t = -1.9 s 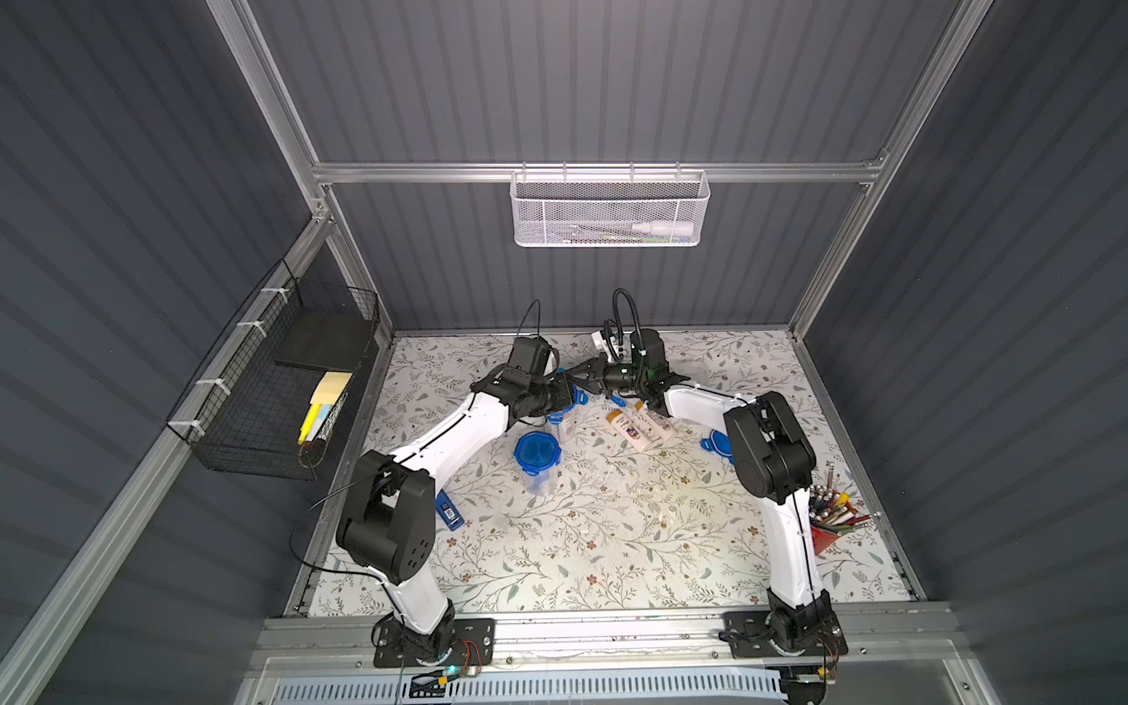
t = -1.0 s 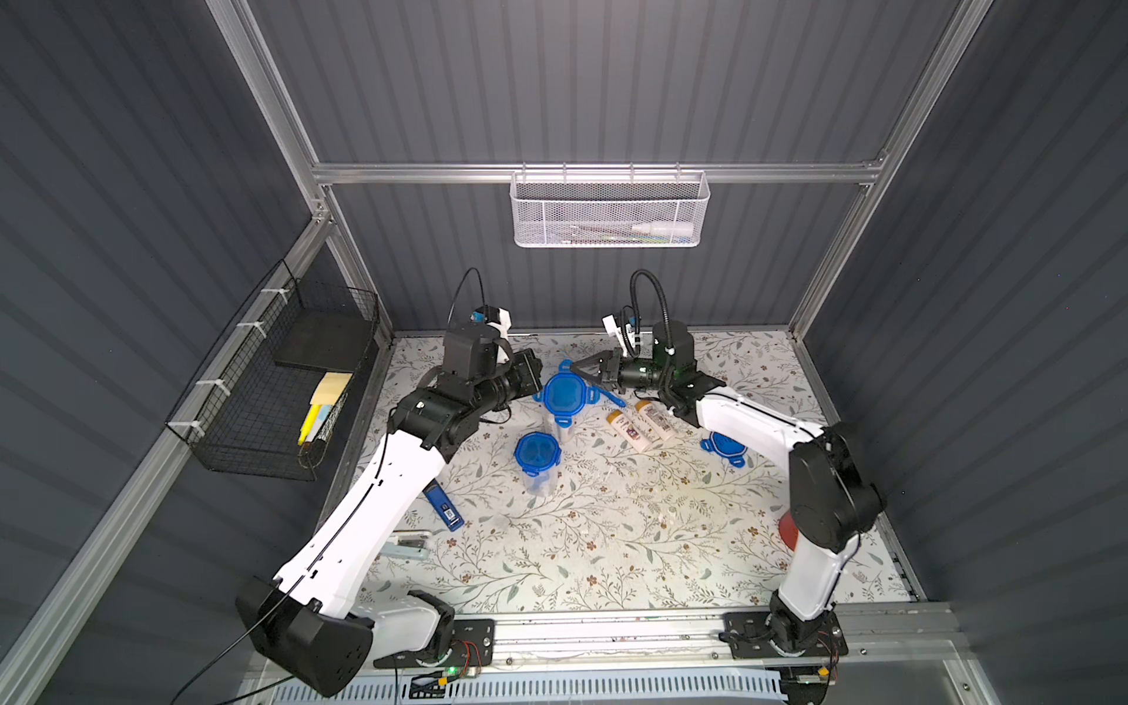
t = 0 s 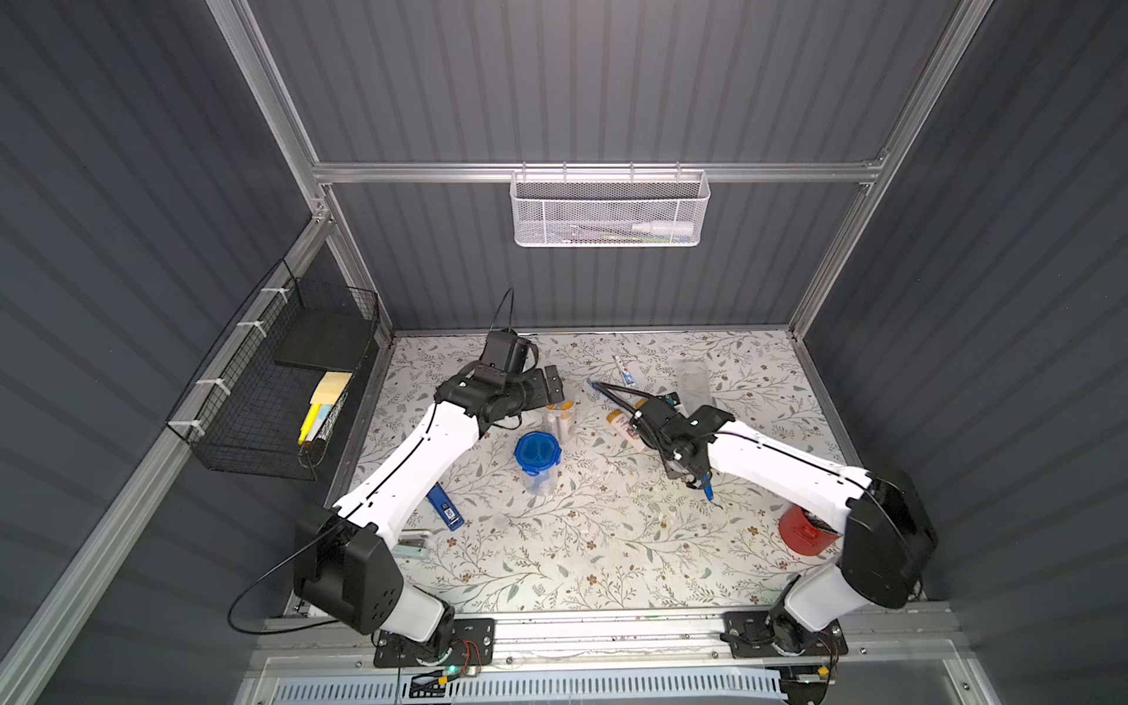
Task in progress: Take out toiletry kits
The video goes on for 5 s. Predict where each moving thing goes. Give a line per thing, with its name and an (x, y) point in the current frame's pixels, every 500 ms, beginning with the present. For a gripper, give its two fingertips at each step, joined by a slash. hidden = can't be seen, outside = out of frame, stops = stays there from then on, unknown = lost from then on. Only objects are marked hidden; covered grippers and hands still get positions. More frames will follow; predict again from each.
blue clip lid: (698, 476) (702, 499) stops
clear plastic container: (561, 419) (561, 419) (561, 419) (561, 419) (561, 419) (574, 413) (590, 408) (607, 407) (624, 406) (639, 412) (651, 429)
small bottle with orange cap: (562, 419) (562, 419) (562, 419) (562, 419) (562, 419) (572, 416) (587, 413) (605, 409) (622, 406) (638, 410) (651, 427)
left gripper: (564, 397)/(557, 370) (564, 400)/(559, 374) (564, 407)/(559, 381) (561, 409)/(557, 385) (555, 405)/(553, 386) (561, 401)/(559, 381) (573, 398)/(570, 379) (587, 398)/(584, 382) (601, 398)/(598, 386) (610, 400)/(605, 388) (610, 405)/(603, 388)
right gripper: (689, 485)/(703, 476) (684, 497)/(696, 488) (675, 491)/(693, 485) (656, 479)/(656, 459) (648, 479)/(641, 456) (643, 478)/(630, 454) (639, 475)/(622, 449) (638, 467)/(621, 439) (637, 459)/(619, 429) (642, 462)/(623, 431) (655, 479)/(635, 451)

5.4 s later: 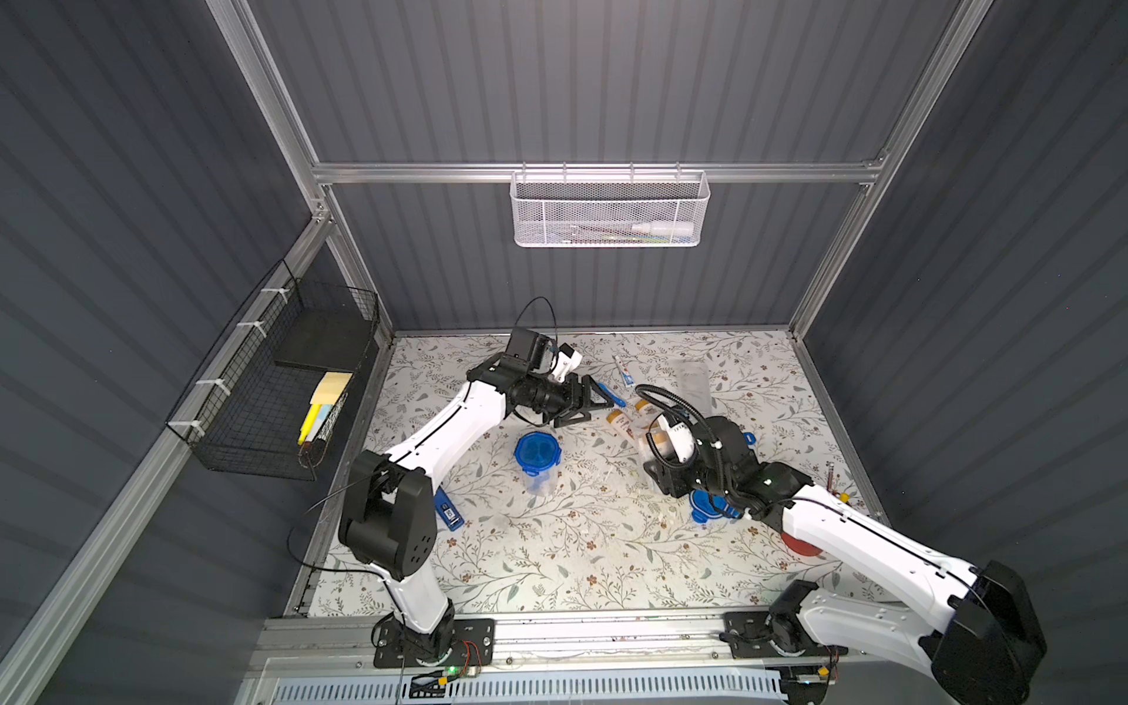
clear plastic container: (661, 442) (655, 474) (645, 476) (642, 481) (637, 476) (625, 460) (631, 456) (633, 449) (661, 467) (696, 426) (731, 385)
small bottle with orange cap: (661, 441) (657, 466) (651, 469) (644, 474) (633, 469) (620, 452) (626, 444) (585, 427) (569, 419) stops
left gripper: (610, 409)/(601, 388) (595, 385)/(587, 369) stops
right gripper: (666, 493)/(645, 467) (657, 517)/(640, 495) (652, 522)/(637, 499) (649, 531)/(635, 508) (642, 529)/(629, 506) (631, 508)/(618, 485) (631, 506)/(620, 479) (631, 496)/(623, 468) (645, 506)/(641, 476) (678, 453)/(689, 437) (711, 400)/(736, 397)

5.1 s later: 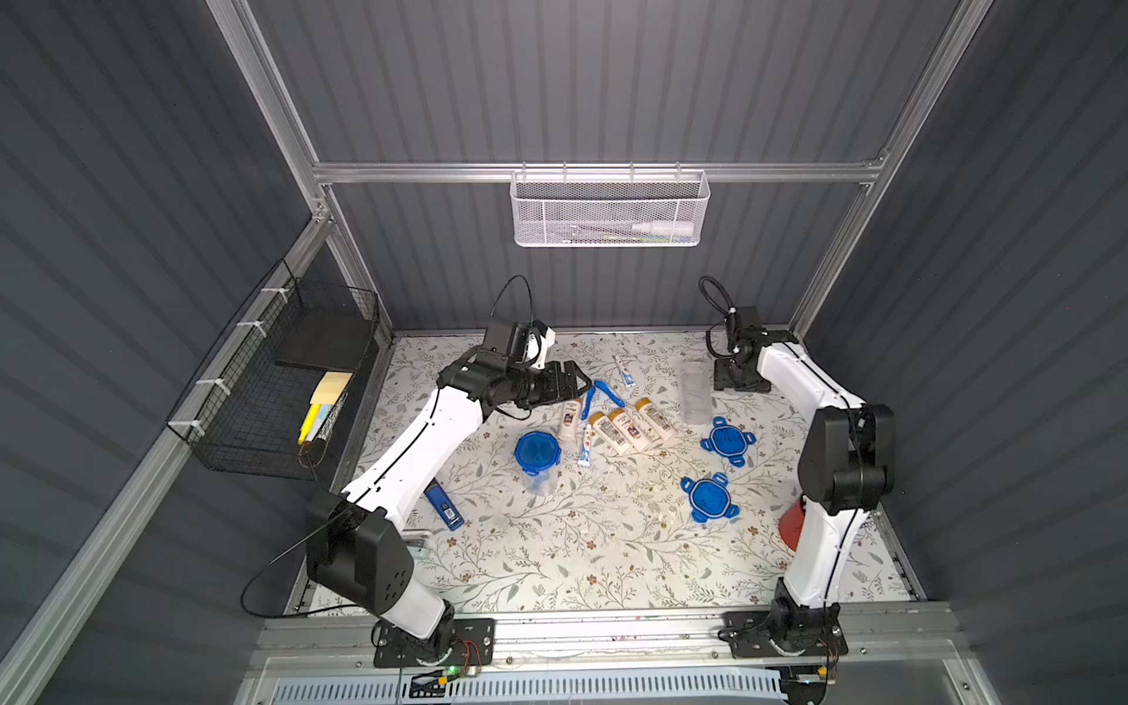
clear container with blue lid: (538, 462) (538, 462) (538, 462) (538, 462) (538, 462) (538, 462) (538, 462) (536, 458) (551, 438) (565, 432) (569, 433)
left gripper: (590, 388)/(582, 370) (587, 389)/(578, 371) (584, 390)/(575, 372) (564, 400)/(559, 378) (534, 414)/(527, 385) (494, 419)/(480, 389) (479, 414)/(461, 385) (478, 414)/(460, 387) (480, 413)/(461, 384) (487, 412)/(469, 384) (525, 405)/(514, 381)
right gripper: (717, 390)/(745, 390) (714, 400)/(749, 401) (715, 399)/(757, 404) (691, 414)/(695, 398) (632, 457)/(615, 435) (575, 496)/(553, 472) (544, 493)/(523, 471) (538, 489)/(517, 467) (550, 468)/(530, 446) (563, 459)/(545, 435) (593, 431)/(579, 410)

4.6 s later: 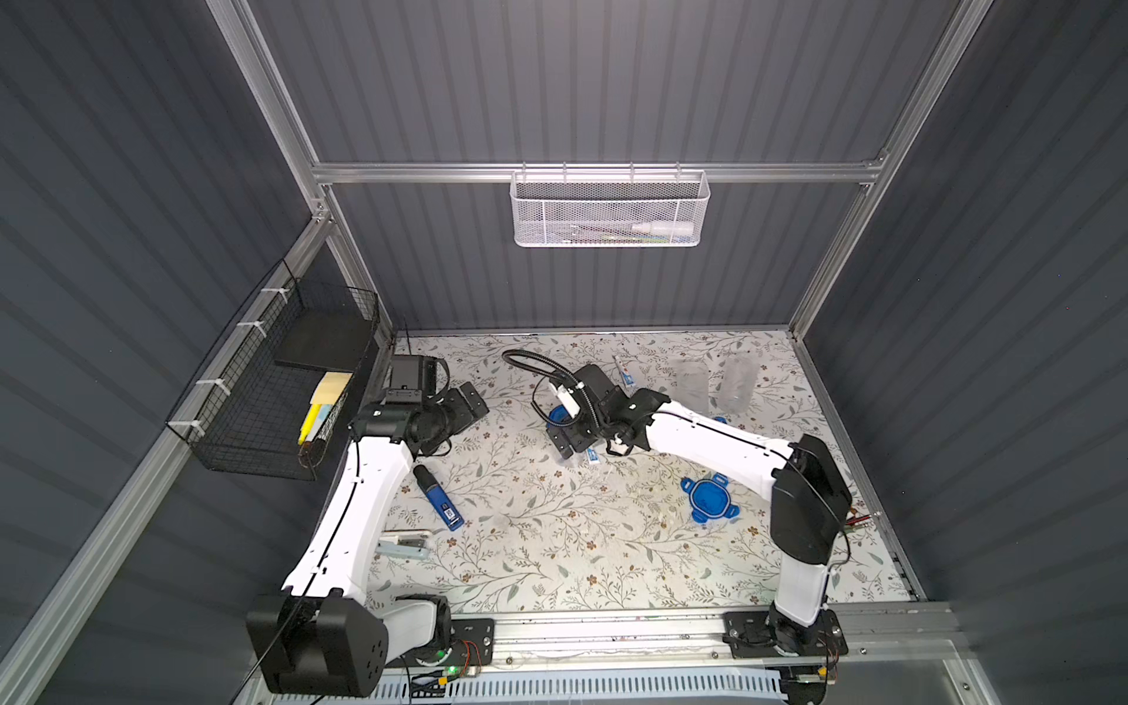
left gripper: (488, 412)/(471, 384) (534, 404)/(525, 381) (561, 419)/(555, 397) (574, 422)/(570, 401) (577, 427)/(574, 404) (579, 427)/(575, 404) (580, 427)/(576, 404) (580, 427)/(576, 404) (577, 424)/(573, 401) (570, 410)/(566, 388) (559, 392)/(556, 370)
right gripper: (566, 458)/(548, 434) (599, 425)/(587, 404) (604, 427)/(599, 416) (594, 427)/(592, 416) (590, 425)/(588, 415) (590, 427)/(586, 415) (589, 429)/(586, 416) (589, 430)/(587, 416) (592, 421)/(590, 409) (597, 409)/(596, 400) (602, 405)/(600, 398)

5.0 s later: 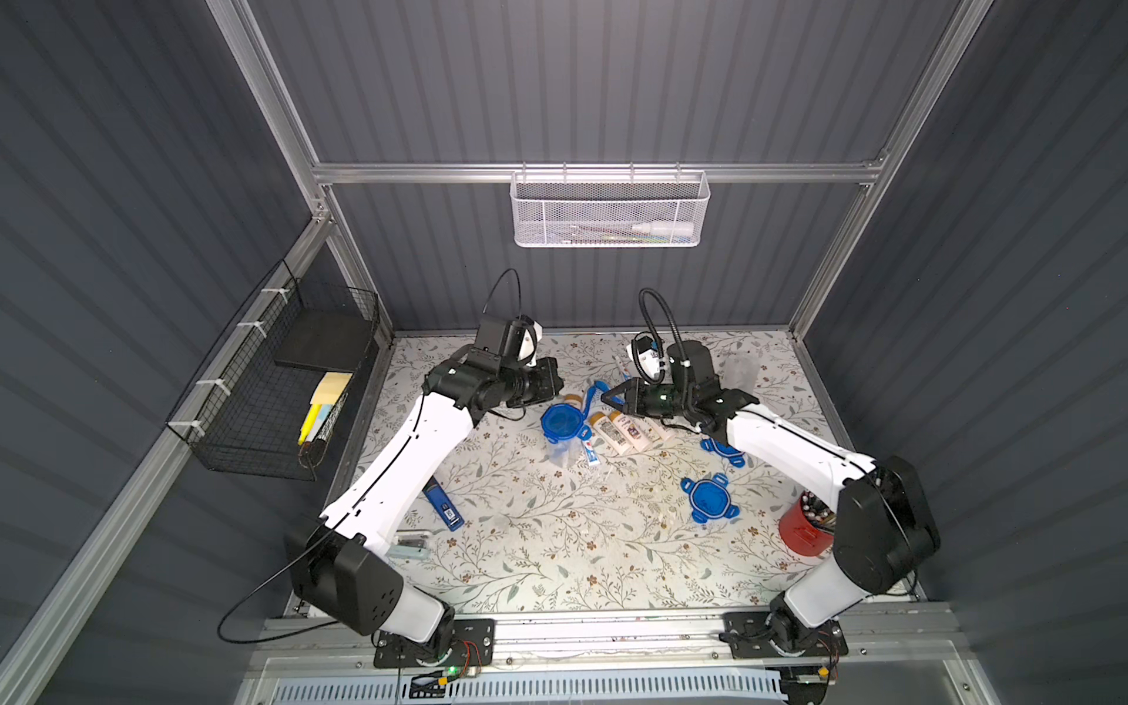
left gripper: (562, 390)/(559, 368) (533, 411)/(530, 386) (531, 412)/(529, 388) (542, 419)/(540, 394) (554, 428)/(551, 405) stops
right gripper: (603, 402)/(601, 395) (589, 439)/(587, 431) (569, 457)/(565, 448) (584, 434)/(582, 426) (575, 433)/(573, 426) (570, 431)/(569, 421) (571, 431)/(569, 419) (573, 431)/(571, 418) (576, 433)/(573, 418) (578, 425)/(574, 411) (583, 418)/(581, 407)

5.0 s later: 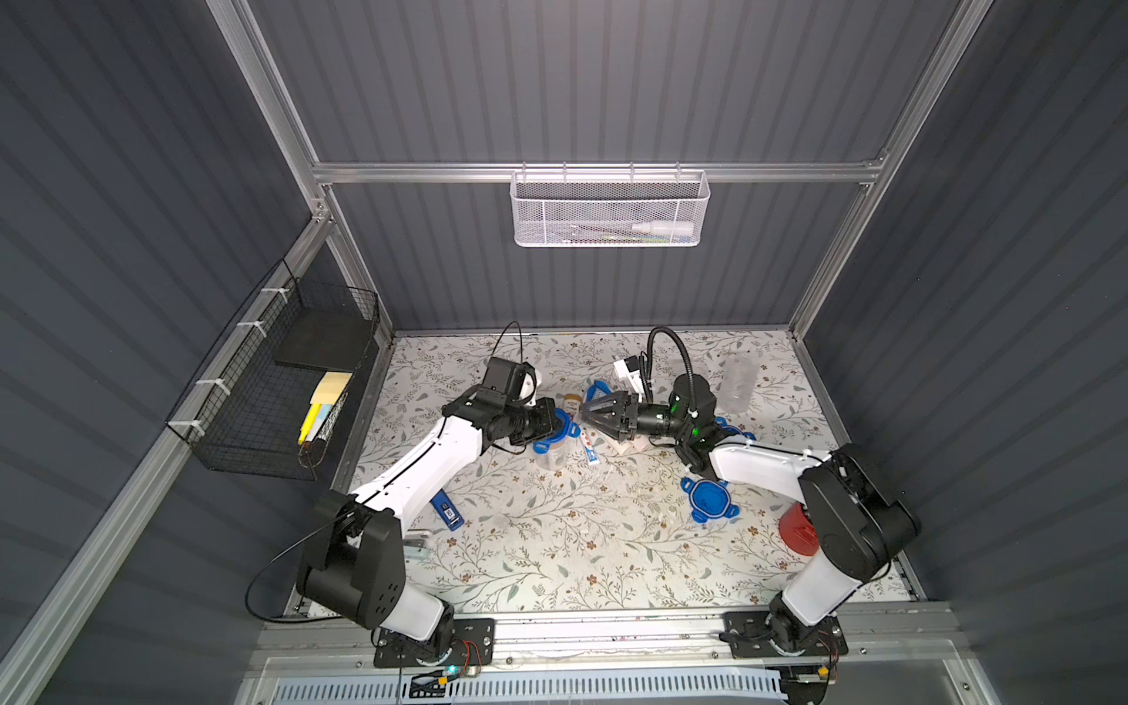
left gripper: (561, 430)/(555, 407) (545, 412)/(541, 388) (532, 416)/(529, 391) (527, 434)/(527, 411) (527, 435)/(526, 412) (529, 431)/(528, 408) (531, 425)/(529, 403) (532, 417)/(530, 396) (528, 406)/(525, 384) (547, 416)/(544, 392) (559, 428)/(557, 407)
right gripper: (583, 418)/(582, 407) (590, 416)/(589, 409) (596, 409)/(594, 402) (580, 435)/(576, 428) (576, 440)/(572, 433) (577, 434)/(574, 426) (573, 438)/(569, 429) (560, 456)/(556, 449) (572, 450)/(570, 442) (590, 439)/(588, 430) (575, 437)/(573, 430)

